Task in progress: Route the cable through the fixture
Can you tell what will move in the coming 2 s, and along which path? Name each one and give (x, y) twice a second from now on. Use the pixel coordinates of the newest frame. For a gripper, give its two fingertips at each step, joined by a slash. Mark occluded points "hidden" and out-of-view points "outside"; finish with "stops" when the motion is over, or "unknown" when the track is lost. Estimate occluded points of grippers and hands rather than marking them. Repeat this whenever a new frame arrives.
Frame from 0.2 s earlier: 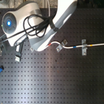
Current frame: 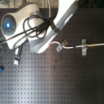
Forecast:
robot's right gripper: (29, 38)/(29, 37) (30, 39)/(31, 39) (30, 40)/(31, 40) (33, 42)/(34, 41) (35, 37)/(36, 37)

